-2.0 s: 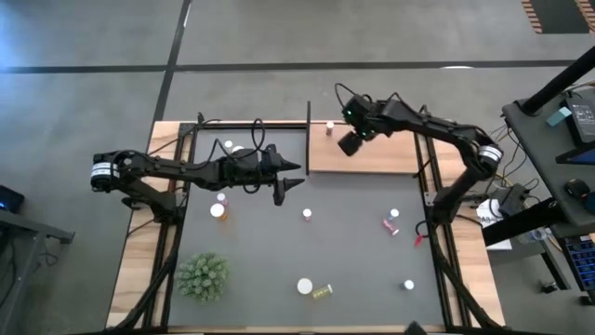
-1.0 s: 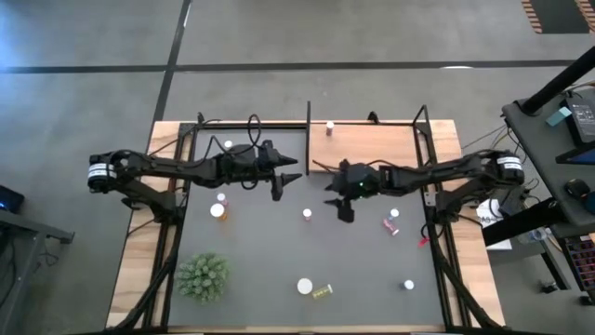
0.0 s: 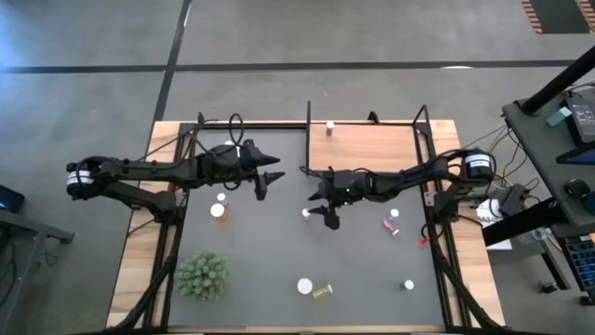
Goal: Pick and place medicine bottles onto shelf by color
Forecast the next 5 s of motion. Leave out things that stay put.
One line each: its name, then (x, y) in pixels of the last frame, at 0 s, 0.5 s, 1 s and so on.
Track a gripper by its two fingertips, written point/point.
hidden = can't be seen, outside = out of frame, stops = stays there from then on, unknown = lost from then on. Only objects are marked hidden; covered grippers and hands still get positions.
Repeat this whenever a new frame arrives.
small pink bottle with white cap: (307, 215) (307, 215) (307, 215) (313, 205) (341, 167) (348, 140) (345, 133) stops
robot's right gripper: (308, 210)/(308, 200) (303, 217)/(302, 206) (301, 216)/(301, 208) (305, 214)/(305, 208) (337, 165)/(340, 158) (344, 137)/(349, 133) (341, 128)/(346, 125) (342, 125)/(348, 123) (342, 125)/(348, 123) (342, 126)/(348, 122) (344, 126)/(353, 121)

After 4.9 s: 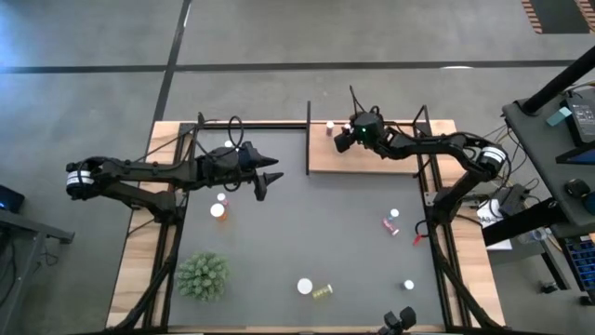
orange bottle with white cap: (219, 212) (219, 212) (219, 212) (219, 212) (220, 213) (211, 210) hidden (209, 204) stops
robot's left gripper: (278, 161)/(283, 172) (278, 170)/(282, 179) (247, 200)/(255, 205) (213, 201)/(224, 206) (212, 204)/(223, 210) (213, 206)/(224, 211) (216, 205)/(225, 209) (224, 191)/(233, 196) (245, 165)/(253, 170) (240, 153)/(249, 158) (233, 148)/(247, 153)
robot's right gripper: (342, 126)/(351, 122) (355, 123)/(365, 118) (365, 125)/(375, 119) (364, 126)/(374, 120) stops

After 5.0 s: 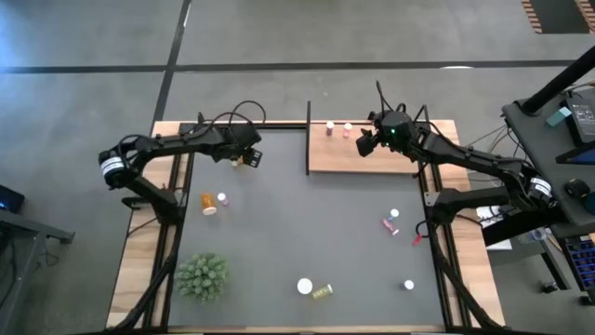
robot's left gripper: (233, 148)/(247, 153) (233, 148)/(247, 153) (236, 146)/(249, 151) (240, 140)/(252, 149) (244, 152)/(256, 161) (210, 187)/(226, 191) (199, 205)/(216, 206) (199, 203)/(215, 205) (199, 205)/(214, 207) (204, 205)/(214, 206) (210, 186)/(220, 187)

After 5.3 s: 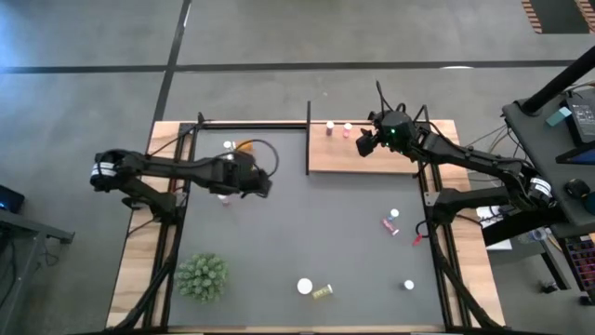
orange bottle with white cap: hidden hidden hidden (289, 204) (290, 204) (292, 205) (293, 204) (293, 203) (294, 203) (296, 201) (304, 199)
robot's left gripper: (248, 174)/(257, 177) (280, 191)/(287, 196) (284, 200)/(291, 206) (285, 199)/(294, 207) (290, 182)/(293, 198) (298, 186)/(285, 195) (299, 202)/(284, 204) (300, 201)/(285, 200) (303, 199)/(288, 202) (303, 200)/(288, 201) (302, 198)/(294, 200)

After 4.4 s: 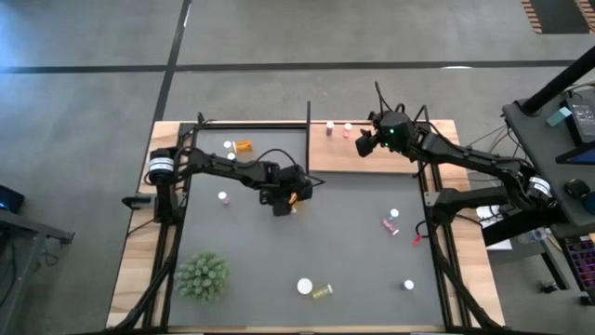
orange bottle with white cap: (295, 202) (302, 200) (315, 191) (326, 177) (325, 177) (326, 185) (326, 187) stops
robot's left gripper: (302, 199)/(288, 202) (301, 199)/(292, 200) (320, 182)/(316, 192) (329, 168)/(332, 178) (326, 174)/(332, 183) (328, 181)/(334, 189) (327, 183)/(333, 191) (325, 186)/(331, 193) (322, 187)/(328, 195) (316, 185)/(326, 197) (290, 167)/(299, 184)

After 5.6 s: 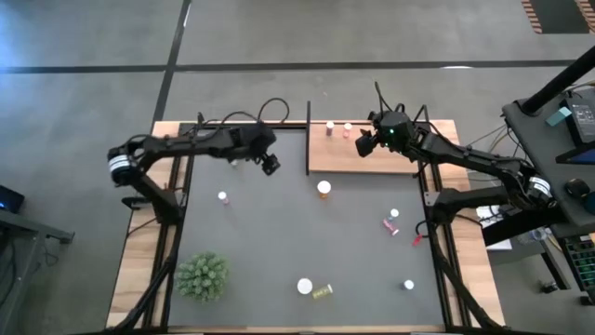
orange bottle with white cap: hidden (242, 146) (242, 147) (242, 148) (255, 165) (270, 193) (280, 209) (283, 216) (281, 220) (281, 224) (283, 226)
robot's left gripper: (263, 143)/(274, 156) (249, 138)/(258, 151) (240, 138)/(249, 150) (240, 143)/(246, 152) (254, 158)/(260, 163) (266, 189)/(270, 197) (286, 202)/(285, 211) (288, 210)/(280, 216) (282, 218)/(273, 219) (286, 222)/(272, 225) (293, 198)/(287, 216)

